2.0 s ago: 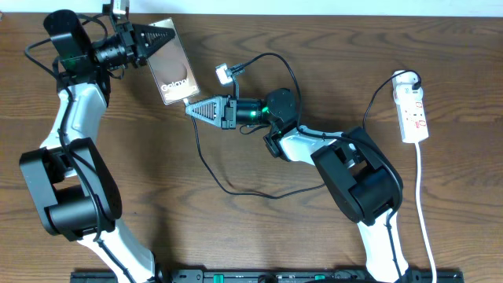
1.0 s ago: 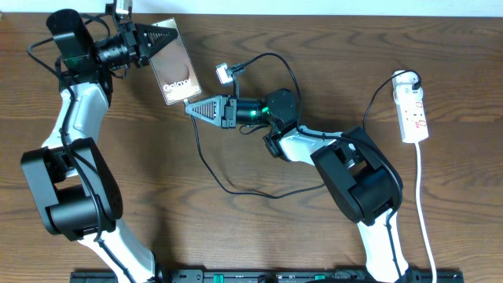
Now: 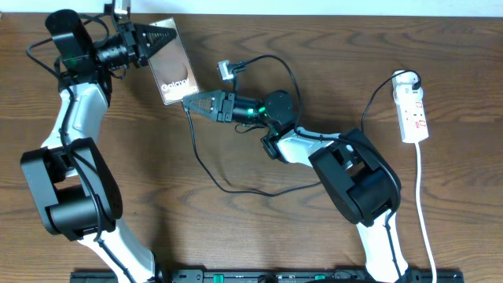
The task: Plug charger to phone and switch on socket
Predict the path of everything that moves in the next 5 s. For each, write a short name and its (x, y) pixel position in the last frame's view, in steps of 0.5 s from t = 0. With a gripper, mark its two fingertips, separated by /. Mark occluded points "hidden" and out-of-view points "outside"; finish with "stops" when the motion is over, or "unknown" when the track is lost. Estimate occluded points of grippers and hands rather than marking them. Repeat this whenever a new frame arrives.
Galaxy smartphone: (173, 61) (157, 64) (140, 68) (162, 83) (181, 104) (195, 134) (199, 147) (196, 150) (192, 155) (193, 159) (194, 163)
black charging cable: (308, 186) (301, 182) (291, 177) (308, 188) (324, 199) (340, 211) (346, 215) (346, 215) (346, 215) (348, 215) (350, 217)
robot's left gripper: (176, 34)/(176, 33) (158, 37)/(158, 36) (134, 37)/(134, 36) (141, 45)/(141, 45) (195, 81)/(195, 81) (202, 122)/(202, 121) (196, 130)/(197, 129) (194, 132)/(202, 123) (188, 140)/(199, 129) (185, 142)/(197, 131) (184, 151)/(197, 140)
robot's right gripper: (186, 103)/(186, 103) (189, 100)/(191, 103) (210, 97)/(220, 110) (232, 90)/(262, 98) (272, 94)/(311, 100) stops

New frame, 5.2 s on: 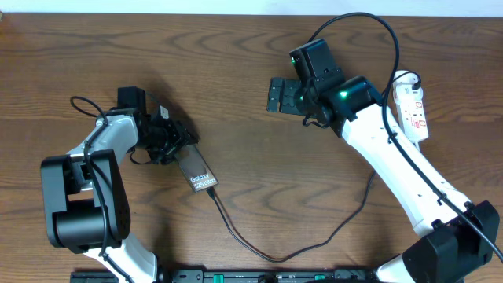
Galaxy smartphone: (194, 164) (204, 160) stops
robot's left gripper: (183, 154)/(196, 142) (182, 155)/(195, 143) (181, 155)/(198, 141) (159, 164)/(183, 150) (165, 103)/(198, 98) (176, 96)/(212, 96) stops
robot's right gripper: (270, 95)/(309, 101) (271, 95)/(309, 101) (271, 95)/(309, 101) (273, 95)/(312, 101) (276, 97)/(314, 103) (415, 60)/(447, 79) (419, 85)/(440, 96) (404, 82)/(432, 90) (398, 91)/(425, 100) (391, 94)/(418, 103) (390, 92)/(415, 102)

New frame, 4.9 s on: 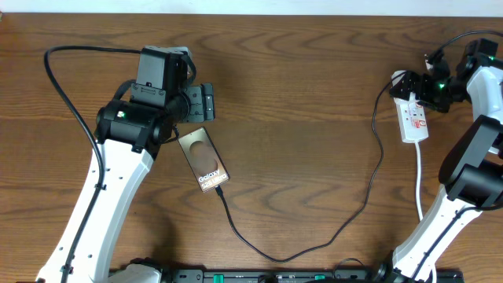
robot's left gripper: (175, 96)/(212, 96) (175, 97)/(211, 97) (175, 97)/(211, 97) (175, 97)/(211, 97) (175, 97)/(211, 97) (175, 97)/(211, 97) (169, 101)/(206, 100) (151, 109)/(188, 111) (137, 140)/(173, 143) (129, 153)/(164, 153) (128, 164)/(159, 157)
robot's right gripper: (390, 92)/(415, 102) (390, 95)/(416, 107) (414, 106)/(444, 124) (441, 70)/(480, 87) (451, 53)/(497, 66) stops

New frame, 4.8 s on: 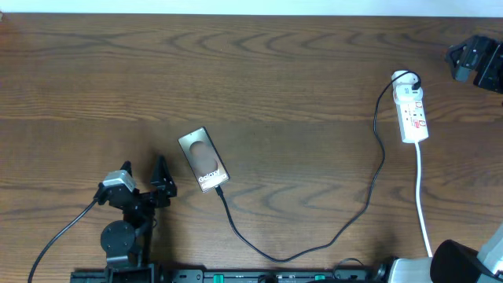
robot's right gripper: (451, 53)/(496, 66) (451, 53)/(496, 66) (451, 53)/(496, 66) (451, 53)/(496, 66) (451, 53)/(496, 66) (417, 41)/(464, 45) (361, 92)/(406, 81) (360, 149)/(403, 144) (363, 161)/(405, 161) (367, 160)/(409, 161) (374, 159)/(416, 162)

